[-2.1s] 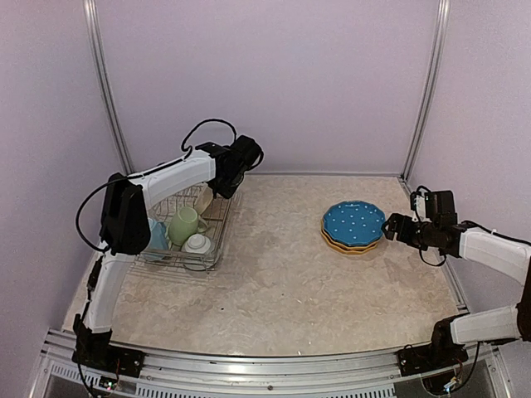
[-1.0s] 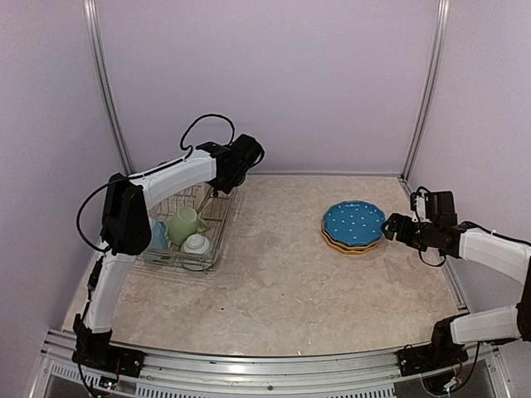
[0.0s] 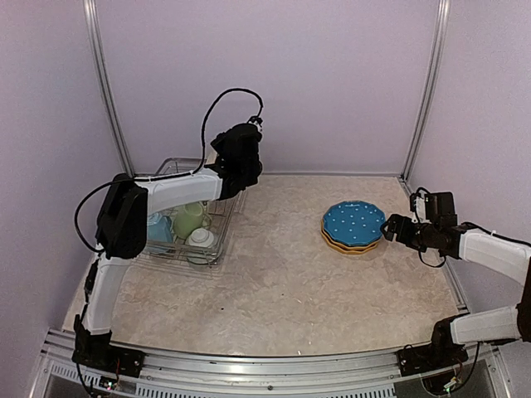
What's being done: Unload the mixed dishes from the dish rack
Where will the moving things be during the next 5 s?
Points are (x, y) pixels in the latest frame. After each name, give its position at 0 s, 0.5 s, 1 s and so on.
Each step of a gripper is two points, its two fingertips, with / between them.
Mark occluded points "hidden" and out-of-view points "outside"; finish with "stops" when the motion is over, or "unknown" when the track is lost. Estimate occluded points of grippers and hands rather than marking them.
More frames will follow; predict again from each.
cream plate with bird design: (213, 177) (216, 187) (213, 191) (212, 192) (211, 191) (210, 190) (211, 186) (212, 168) (209, 157) (212, 165) (203, 167)
robot's left gripper: (220, 137)/(220, 137) (212, 151)/(219, 154) (203, 171)/(232, 180) (206, 178)/(221, 187) (210, 173)/(214, 176) (211, 166)/(212, 167) (219, 163)/(219, 164) (223, 137)/(223, 138) (216, 135)/(216, 136) (206, 132)/(207, 133) (182, 143)/(183, 143)
robot's right gripper: (382, 227)/(405, 236) (381, 227)/(404, 236) (378, 228)/(401, 237) (376, 228)/(399, 237) (374, 228)/(396, 237) (374, 228)/(396, 237) (374, 228)/(396, 237) (374, 227)/(396, 237) (373, 228)/(396, 237) (373, 228)/(395, 237) (358, 218)/(380, 226)

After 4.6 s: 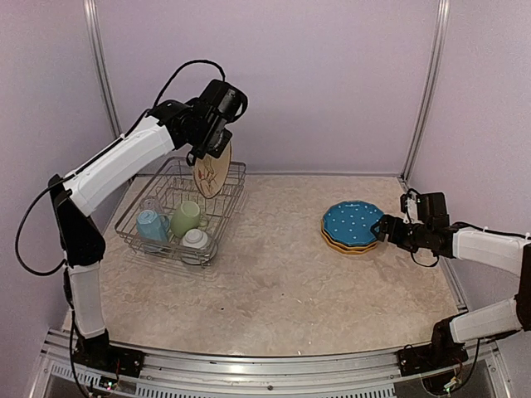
cream plate with bird design: (212, 167) (201, 167) (233, 196) (249, 215) (261, 220) (307, 222) (352, 218) stops
robot's left gripper: (204, 135)/(205, 135) (176, 148)/(177, 148) (207, 183)/(208, 183) (224, 189)/(225, 189) (212, 183)/(232, 173) (204, 182)/(228, 174) (201, 182)/(227, 175) (197, 188)/(226, 184) (196, 188)/(226, 185) (191, 188)/(221, 186) (174, 191)/(206, 190)
robot's right gripper: (372, 228)/(394, 237) (350, 215)/(372, 224) (286, 206)/(301, 217) (273, 207)/(276, 211) (279, 218)/(279, 219) (345, 205)/(346, 206) (377, 218)/(378, 219) (375, 217)/(376, 218) (379, 213)/(382, 217) (380, 209)/(392, 218) (384, 203)/(401, 215)

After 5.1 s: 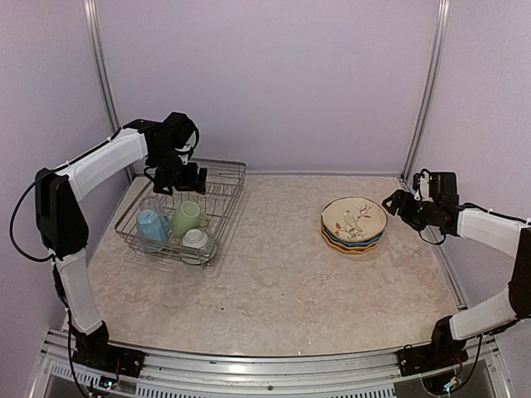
light green mug: (187, 219) (187, 219) (186, 219) (185, 219) (185, 219) (185, 219) (185, 218) (185, 216) (191, 198) (206, 181) (224, 182)
robot's left gripper: (173, 193)/(204, 193) (172, 207)/(202, 211) (172, 213)/(201, 218) (173, 214)/(199, 221) (173, 211)/(194, 217) (170, 212)/(196, 218) (172, 216)/(196, 221) (172, 214)/(196, 219) (172, 194)/(196, 196) (194, 184)/(210, 171) (222, 188)/(231, 170)
robot's right gripper: (384, 203)/(401, 214) (377, 201)/(396, 213) (373, 202)/(392, 213) (367, 206)/(385, 216) (363, 205)/(382, 216) (361, 205)/(380, 216) (360, 205)/(379, 215) (359, 205)/(378, 215) (347, 198)/(368, 206) (295, 189)/(312, 197) (250, 178)/(255, 188)

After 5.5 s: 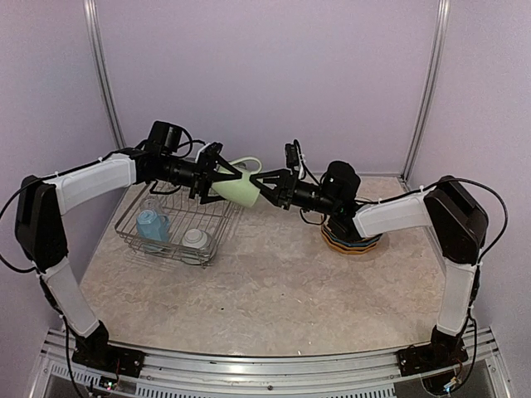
light green mug: (237, 185) (248, 190) (263, 200) (288, 217) (299, 221) (294, 222) stops
robot's left gripper: (233, 195)/(240, 177) (239, 193)/(245, 177) (223, 192)/(235, 174) (199, 178)/(217, 162) (195, 179)/(215, 164) (191, 180)/(212, 165) (183, 183)/(208, 171) (148, 201)/(178, 191) (130, 218)/(163, 213) (134, 225)/(162, 224) (137, 226)/(161, 224)
robot's right gripper: (251, 178)/(252, 183) (257, 178)/(257, 179) (269, 196)/(270, 196) (290, 203)/(291, 203) (292, 225)/(293, 225) (282, 221)/(296, 216) (269, 217)/(294, 206) (273, 219)/(303, 207) (279, 210)/(313, 202) stops

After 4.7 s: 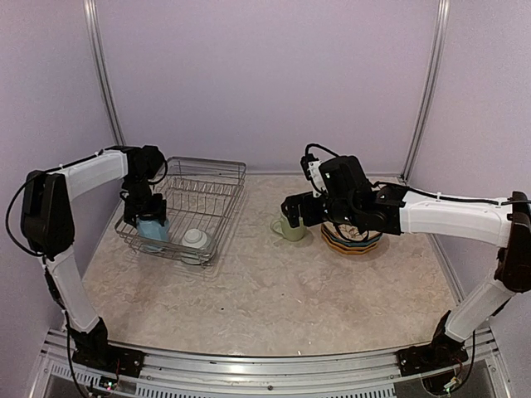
light blue mug: (153, 231) (150, 215) (180, 181) (223, 194) (257, 204) (270, 217) (298, 230) (321, 237) (320, 240) stops
robot's left gripper: (138, 226)/(161, 225) (134, 210)/(158, 206) (164, 186)/(180, 169) (224, 199)/(233, 180) (248, 213)/(257, 194) (243, 211)/(256, 188) (180, 153)/(200, 137) (150, 166)/(176, 158) (140, 165)/(165, 155) (136, 174)/(162, 164) (136, 201)/(164, 195)
robot's right gripper: (283, 207)/(316, 199) (282, 208)/(315, 200) (269, 206)/(295, 205) (262, 204)/(262, 213) (265, 205)/(263, 209) (272, 209)/(272, 210) (290, 233)/(292, 233) (310, 247)/(312, 246) (312, 252)/(316, 251) (302, 241)/(321, 233) (302, 226)/(325, 218)

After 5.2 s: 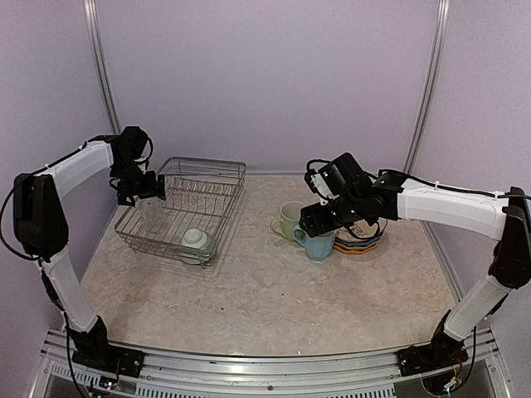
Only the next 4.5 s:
clear drinking glass: (152, 213) (152, 213) (152, 212) (159, 198) (184, 180) (218, 189) (238, 196) (247, 202) (263, 226) hidden
robot's left gripper: (135, 204)/(164, 199) (138, 210)/(165, 207) (142, 211)/(162, 210) (139, 196)/(160, 191) (175, 178)/(184, 165) (214, 187)/(220, 175) (230, 200)/(237, 190) (220, 196)/(230, 184) (182, 173)/(194, 160) (179, 176)/(193, 161)
robot's right gripper: (301, 225)/(324, 217) (298, 225)/(321, 217) (295, 226)/(318, 219) (290, 224)/(313, 218) (263, 206)/(282, 205) (249, 195)/(257, 199) (245, 195)/(246, 197) (249, 200)/(250, 201) (259, 231)/(260, 230) (282, 264)/(283, 263)

